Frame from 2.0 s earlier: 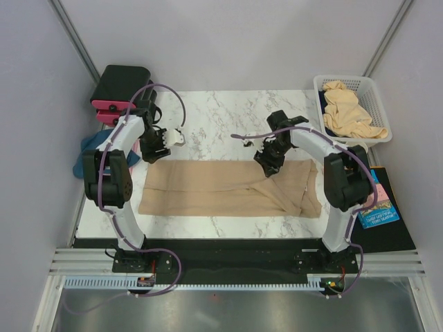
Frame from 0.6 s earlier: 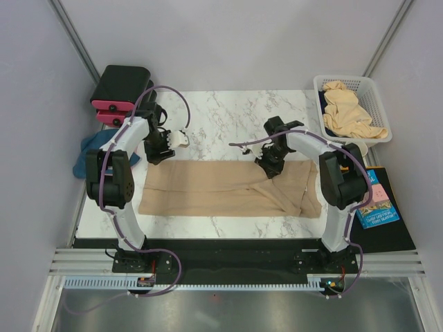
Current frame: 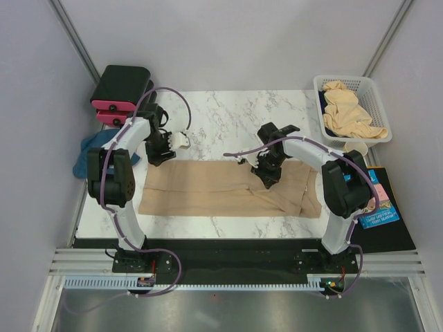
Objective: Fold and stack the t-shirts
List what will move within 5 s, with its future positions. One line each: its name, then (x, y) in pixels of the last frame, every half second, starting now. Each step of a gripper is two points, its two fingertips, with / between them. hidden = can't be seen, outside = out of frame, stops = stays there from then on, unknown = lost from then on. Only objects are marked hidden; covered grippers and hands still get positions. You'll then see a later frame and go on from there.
tan t-shirt: (230, 188) (230, 188) (230, 188) (230, 188) (230, 188) (231, 189) (231, 189) (231, 189) (228, 178) (228, 160) (227, 154)
robot's left gripper: (157, 154)/(159, 166) (162, 156)/(163, 168) (165, 157)/(166, 168) (165, 157)/(166, 169) (165, 157)/(165, 169) (168, 158)/(168, 169) (170, 151)/(171, 163) (168, 147)/(170, 158) (161, 125)/(165, 137) (159, 119)/(163, 131) (160, 123)/(164, 134)
robot's right gripper: (266, 188)/(266, 188) (257, 195)/(257, 195) (266, 175)/(266, 175) (268, 181)/(268, 181) (267, 192)/(267, 192) (259, 199)/(259, 199) (277, 180)/(277, 180) (282, 189)/(282, 189) (280, 167)/(280, 167) (271, 122)/(271, 122) (265, 111)/(265, 111)

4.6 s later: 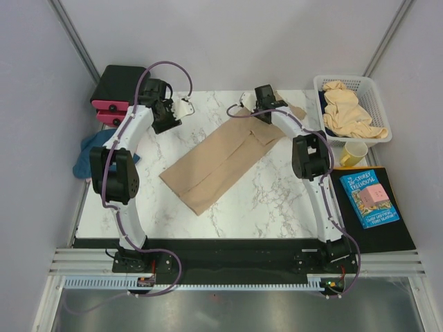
tan t-shirt: (228, 154) (227, 153) (227, 153) (228, 152) (231, 153) (234, 156) (237, 158) (237, 158) (238, 160) (244, 165) (246, 165)
robot's left gripper: (159, 119)/(163, 131) (160, 126)/(165, 137) (165, 143)/(168, 150) (176, 154)/(176, 154) (191, 176)/(191, 176) (207, 191)/(207, 191) (198, 169)/(198, 169) (187, 173)/(187, 173) (197, 181)/(197, 181) (212, 192)/(212, 192) (214, 191)/(214, 192)
robot's right gripper: (269, 117)/(269, 117) (268, 110)/(268, 110) (278, 82)/(278, 82) (281, 85)/(281, 85) (284, 83)/(284, 83) (281, 94)/(281, 94) (282, 99)/(282, 99) (280, 100)/(280, 100) (280, 103)/(280, 103) (282, 111)/(282, 111) (287, 127)/(287, 127)

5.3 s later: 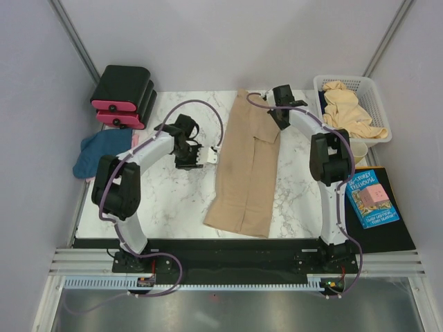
robot's left gripper: (190, 163)/(190, 170) (181, 151)/(181, 155) (178, 150)/(178, 153) (179, 150)/(179, 152) (178, 146)/(179, 151) (194, 157)/(194, 157) (156, 144)/(156, 144) (148, 150)/(148, 150) stops
robot's right gripper: (285, 125)/(285, 125) (283, 123)/(283, 123) (279, 119)/(279, 119) (278, 115)/(278, 115) (291, 103)/(299, 98) (270, 154)/(270, 154) (249, 182)/(249, 182) (233, 196)/(233, 196) (223, 195)/(223, 195) (224, 190)/(224, 190) (238, 183)/(237, 173)

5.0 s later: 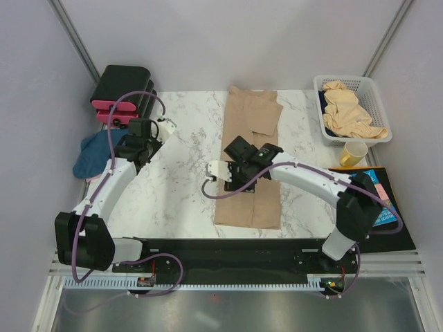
tan t-shirt: (250, 159) (250, 159) (250, 159) (250, 159) (250, 159) (250, 159) (250, 159) (250, 159) (250, 159) (253, 155) (253, 143)
robot's left gripper: (145, 148)/(146, 149) (140, 140)/(146, 145) (139, 143)/(146, 150) (139, 141)/(146, 148) (139, 141)/(146, 148) (138, 136)/(145, 143) (137, 134)/(144, 141) (137, 132)/(144, 139) stops
robot's right gripper: (242, 191)/(242, 178) (252, 218)/(252, 201) (248, 228)/(250, 209) (248, 233)/(250, 214) (246, 232)/(248, 215) (241, 228)/(242, 219) (242, 228)/(244, 213) (247, 228)/(248, 215) (248, 221)/(248, 221) (255, 206)/(255, 206) (261, 173)/(261, 173)

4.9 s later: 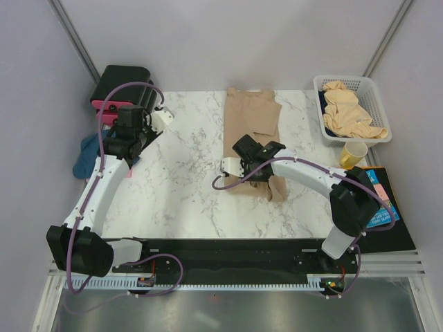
tan t-shirt: (253, 144) (254, 137) stops
robot's left gripper: (134, 130)/(142, 138) (135, 130)/(143, 138) (136, 132)/(144, 139) (136, 132)/(144, 140) (137, 133)/(145, 141) (141, 136)/(147, 141) (164, 150)/(164, 150) (166, 151)/(166, 151) (166, 153)/(166, 153) stops
robot's right gripper: (261, 176)/(261, 176) (255, 145)/(255, 145) (253, 143)/(253, 143) (252, 139)/(252, 139) (252, 141)/(255, 122) (259, 110)/(267, 96) (257, 158)/(257, 158) (267, 140)/(267, 140) (263, 129)/(263, 129) (243, 150)/(243, 150) (238, 143)/(238, 143)

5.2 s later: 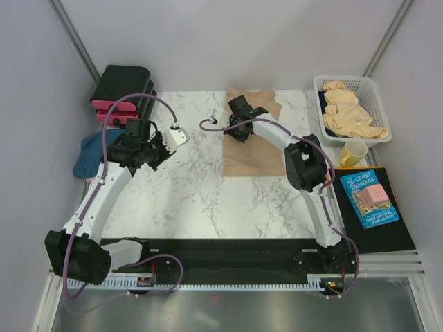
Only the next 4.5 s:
tan t-shirt: (253, 133) (253, 132) (253, 132) (253, 132) (253, 132) (253, 132) (253, 132) (254, 135) (255, 150) (255, 153)
robot's left gripper: (166, 157)/(166, 157) (166, 157)/(166, 157) (166, 157)/(166, 157) (166, 155)/(166, 155) (163, 153)/(166, 158) (157, 145)/(170, 165) (155, 144)/(168, 163) (153, 142)/(167, 162) (153, 139)/(166, 160) (154, 138)/(167, 158)
robot's right gripper: (239, 139)/(239, 139) (242, 136)/(242, 136) (250, 127)/(250, 127) (271, 133)/(271, 133) (269, 146)/(277, 127) (264, 192)/(265, 170) (254, 177)/(255, 159) (255, 170)/(255, 170) (255, 188)/(255, 188) (257, 159)/(257, 159)

